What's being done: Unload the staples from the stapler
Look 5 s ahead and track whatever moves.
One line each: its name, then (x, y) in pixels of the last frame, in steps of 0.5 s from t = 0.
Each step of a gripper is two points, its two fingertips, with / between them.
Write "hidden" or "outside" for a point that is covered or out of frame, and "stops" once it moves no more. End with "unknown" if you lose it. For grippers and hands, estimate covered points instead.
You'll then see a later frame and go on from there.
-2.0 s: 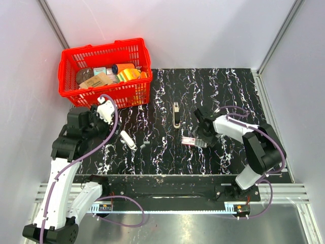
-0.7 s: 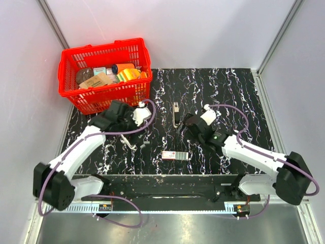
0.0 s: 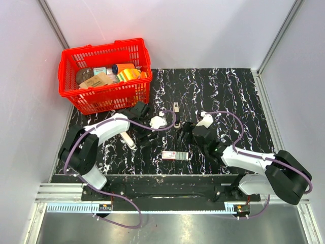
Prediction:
robot's left gripper: (144, 132)/(148, 145) (146, 135)/(148, 144) (146, 135)/(148, 143) (146, 137)/(148, 141) (147, 137)/(148, 141) (147, 135)/(149, 140) (150, 133)/(152, 138) (147, 130)/(151, 139) (146, 135)/(149, 143) (147, 139)/(149, 142) (146, 140)/(146, 142)

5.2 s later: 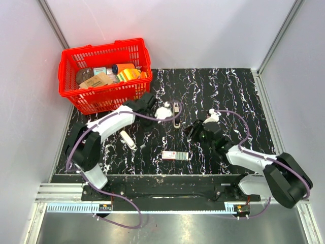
small grey staple strip: hidden hidden (160, 99) (161, 103) (161, 105) (161, 105) (161, 106) (163, 109) hidden hidden hidden
robot's left gripper: (149, 129)/(150, 131) (157, 92)/(158, 93) (161, 92)/(161, 92) (162, 96)/(162, 96) (163, 98)/(163, 98) (163, 99)/(163, 99) (163, 99)/(163, 99) (159, 96)/(161, 98) (144, 114)/(152, 119) (145, 123)/(151, 129) (144, 124)/(151, 131)
robot's right gripper: (183, 130)/(189, 131) (177, 106)/(185, 105) (172, 106)/(177, 103) (167, 103)/(170, 102) (164, 102)/(166, 101) (162, 103)/(164, 103) (161, 104)/(161, 104) (163, 107)/(163, 107) (175, 135)/(176, 135) (179, 149)/(181, 149) (180, 154)/(181, 154)

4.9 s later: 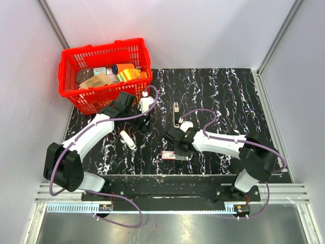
robot's right gripper: (180, 154)/(181, 154) (180, 155)/(181, 155) (180, 155)/(181, 155) (180, 156)/(181, 156) (179, 156)/(182, 157) (179, 155)/(182, 155) (184, 156)/(184, 156) (181, 161)/(181, 161) (178, 159)/(178, 159) (178, 159)/(178, 159) (179, 162)/(179, 162)

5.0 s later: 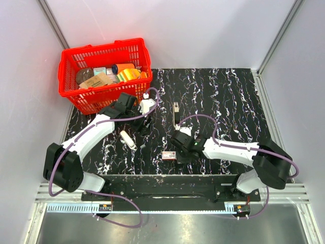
robot's left gripper: (143, 126)/(150, 133) (143, 126)/(150, 134) (143, 126)/(150, 134) (144, 127)/(151, 136) (145, 136)/(151, 147) (143, 138)/(148, 147) (144, 142)/(147, 146) (144, 142)/(147, 147) (144, 143)/(146, 146) (143, 148)/(143, 148) (160, 117)/(160, 117)
robot's right gripper: (179, 161)/(179, 161) (180, 162)/(180, 162) (182, 159)/(182, 159) (178, 154)/(179, 154) (182, 151)/(190, 151) (180, 147)/(188, 148) (180, 146)/(187, 147) (181, 146)/(188, 147) (180, 146)/(187, 147) (181, 145)/(187, 146) (176, 135)/(184, 135)

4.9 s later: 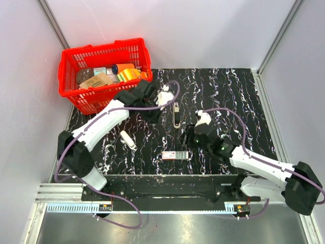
small grey staple strip: hidden (163, 96) (163, 103) (164, 108) (164, 110) (164, 114) hidden hidden hidden hidden hidden
robot's left gripper: (157, 122)/(157, 122) (166, 90)/(166, 90) (165, 97)/(165, 97) (167, 103)/(167, 103) (166, 105)/(166, 105) (166, 108)/(165, 109) (149, 101)/(154, 103) (139, 121)/(144, 124) (142, 125)/(147, 129) stops
robot's right gripper: (178, 138)/(185, 138) (171, 115)/(178, 112) (164, 113)/(171, 110) (162, 112)/(167, 109) (161, 112)/(163, 110) (163, 114)/(164, 114) (178, 138)/(179, 139) (185, 155)/(187, 156) (185, 157)/(186, 157) stops

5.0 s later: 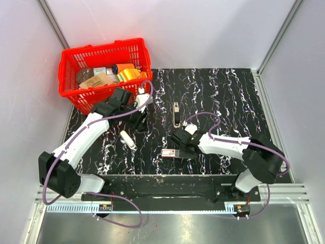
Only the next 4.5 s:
red and white staple box: (175, 154) (175, 154) (175, 154) (174, 153) (172, 153) (170, 153) (167, 152) stops
robot's left gripper: (143, 126)/(148, 130) (144, 127)/(148, 131) (149, 139)/(152, 145) (154, 145)/(156, 150) (156, 146)/(158, 152) (156, 146)/(158, 152) (156, 147)/(158, 152) (156, 147)/(158, 152) (153, 140)/(158, 153) (135, 112)/(146, 126)
robot's right gripper: (183, 156)/(186, 157) (185, 151)/(187, 151) (194, 158)/(196, 158) (190, 154)/(191, 154) (186, 154)/(187, 154) (182, 153)/(182, 153) (177, 152)/(177, 152) (173, 151)/(173, 151) (175, 152)/(179, 153) (178, 142)/(194, 145)

